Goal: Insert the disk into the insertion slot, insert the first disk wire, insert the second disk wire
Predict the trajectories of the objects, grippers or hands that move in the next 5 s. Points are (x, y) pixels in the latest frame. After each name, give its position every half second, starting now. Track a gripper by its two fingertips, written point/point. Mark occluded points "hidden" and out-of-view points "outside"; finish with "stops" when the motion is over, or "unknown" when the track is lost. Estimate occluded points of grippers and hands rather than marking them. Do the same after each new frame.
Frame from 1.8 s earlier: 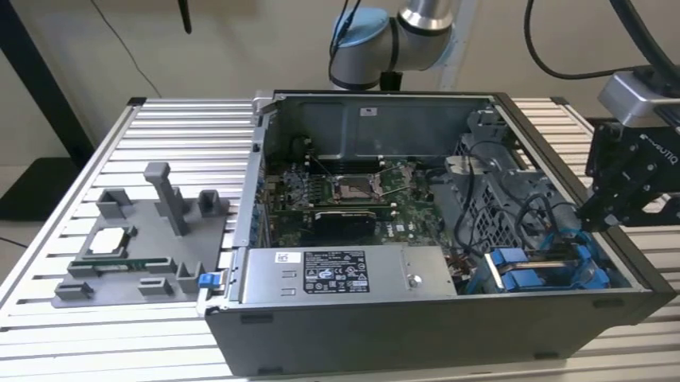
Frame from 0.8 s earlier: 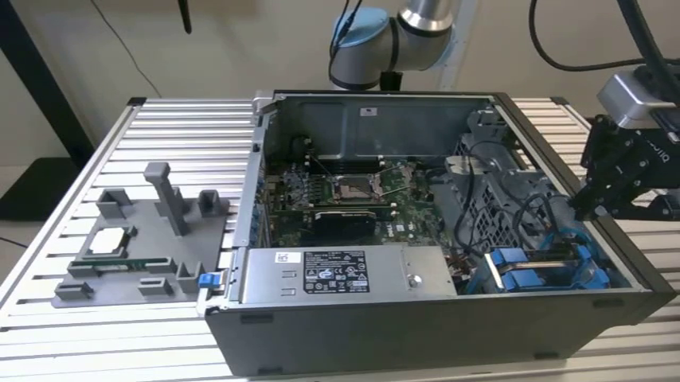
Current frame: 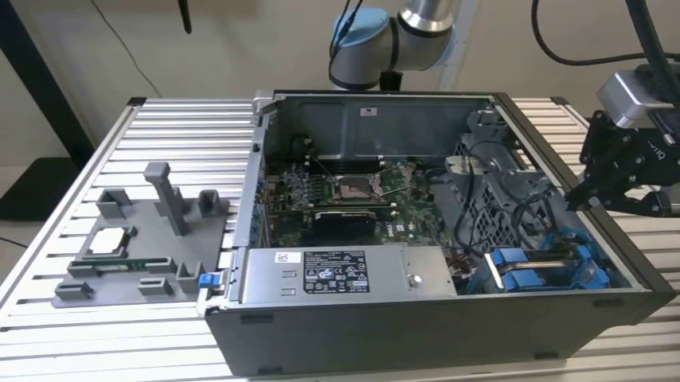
black disk cable: (526, 204) (525, 203) (524, 202) (518, 196) (511, 193) (504, 192) (505, 195) (506, 198) (508, 200) stops
gripper: (576, 201)/(576, 201) (577, 201)/(577, 201) (574, 197)/(574, 197) (570, 190)/(570, 190) (558, 188)/(558, 188) (543, 190)/(543, 190) (542, 197)/(542, 197) (546, 207)/(546, 207) (551, 216)/(551, 216) (554, 219)/(554, 219) (549, 223)/(549, 223)

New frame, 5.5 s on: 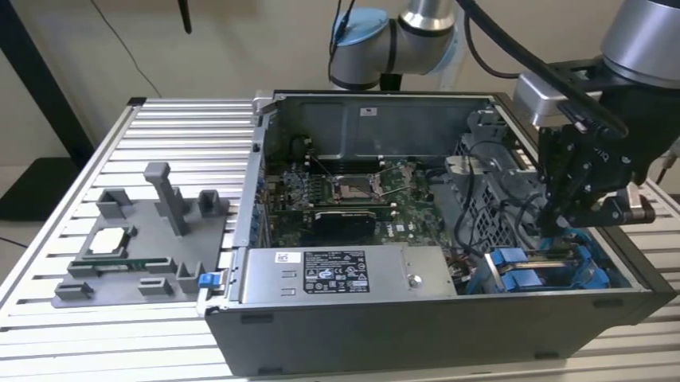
gripper: (549, 228)/(549, 228) (549, 229)/(549, 229) (548, 226)/(548, 226) (549, 230)/(549, 230) (547, 235)/(547, 235) (547, 236)/(547, 236) (545, 238)/(545, 238) (545, 241)/(545, 241) stops

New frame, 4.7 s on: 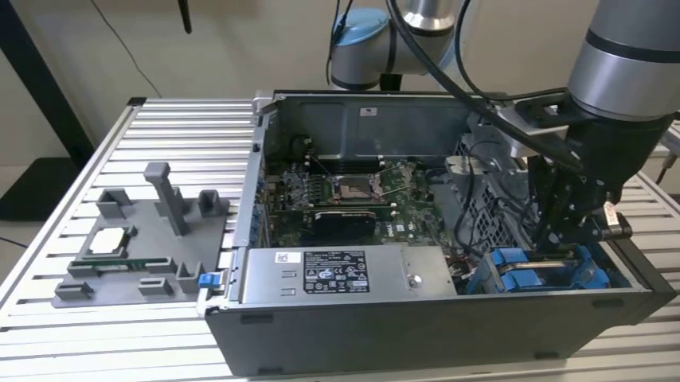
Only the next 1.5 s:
gripper: (545, 243)/(545, 243) (543, 246)/(543, 246) (531, 207)/(573, 266) (538, 195)/(583, 254)

